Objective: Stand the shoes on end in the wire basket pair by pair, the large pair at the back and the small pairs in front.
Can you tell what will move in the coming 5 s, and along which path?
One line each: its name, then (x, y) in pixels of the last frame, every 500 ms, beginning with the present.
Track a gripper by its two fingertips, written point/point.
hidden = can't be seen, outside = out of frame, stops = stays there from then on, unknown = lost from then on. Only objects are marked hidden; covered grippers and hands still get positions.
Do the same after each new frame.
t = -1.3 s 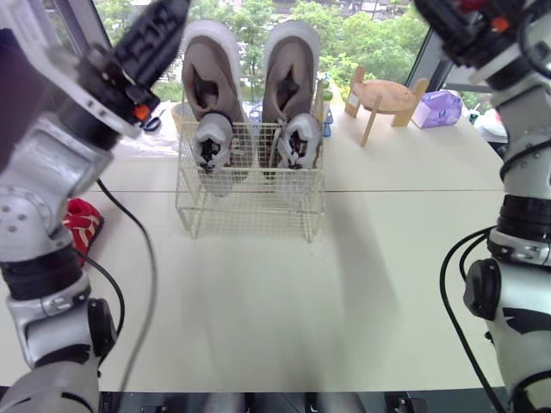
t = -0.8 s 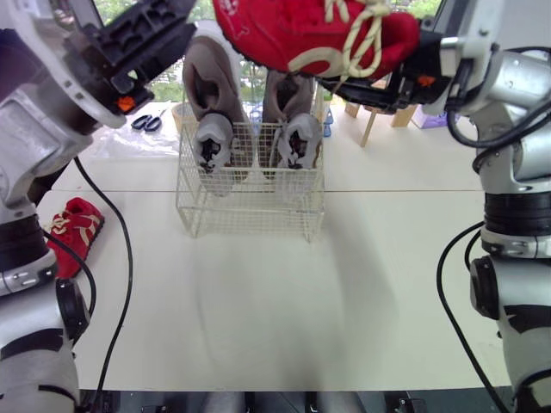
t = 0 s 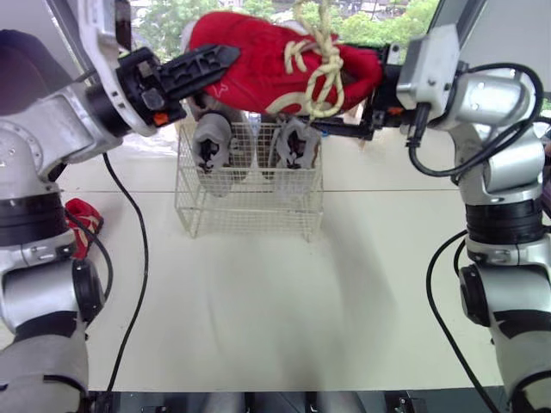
red sneaker with cream laces: (282, 64) (228, 12) (275, 39) (300, 31) (320, 46) (316, 144) (299, 185) stops
left gripper: (240, 52)/(226, 71) (185, 0)/(186, 13) (233, 38)/(224, 60) (231, 99)/(242, 110) (225, 158)/(252, 161) (205, 196)/(236, 200) (187, 195)/(212, 202) (122, 198)/(115, 211) (90, 200)/(70, 215) (89, 203)/(67, 216) (96, 207)/(68, 218)
right gripper: (303, 124)/(310, 50) (349, 4)/(343, 32) (347, 0)/(325, 17) (377, 0)/(360, 8) (387, 21)/(378, 18) (329, 119)/(336, 102) (313, 169)/(314, 141) (335, 139)/(337, 96) (317, 175)/(313, 123) (296, 203)/(290, 149) (290, 195)/(289, 143)

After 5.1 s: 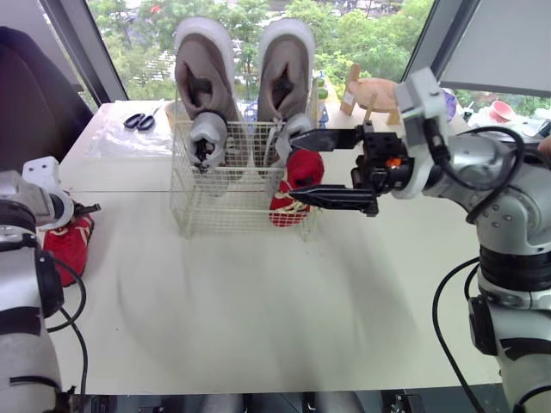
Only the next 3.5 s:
red sneaker with cream laces: (66, 244) (84, 122) (120, 91) (169, 122) (219, 152) (211, 179) stops
left gripper: (97, 208)/(69, 219) (80, 64)/(89, 105) (111, 33)/(125, 77) (174, 75)/(174, 104) (238, 118)/(222, 131) (226, 160)/(210, 167) (203, 203)/(201, 206) (179, 244)/(204, 248)
right gripper: (288, 194)/(288, 142) (299, 183)/(297, 140) (304, 176)/(302, 137) (306, 171)/(305, 133) (308, 166)/(307, 130) (307, 175)/(307, 141) (322, 194)/(324, 162) (344, 215)/(349, 184)

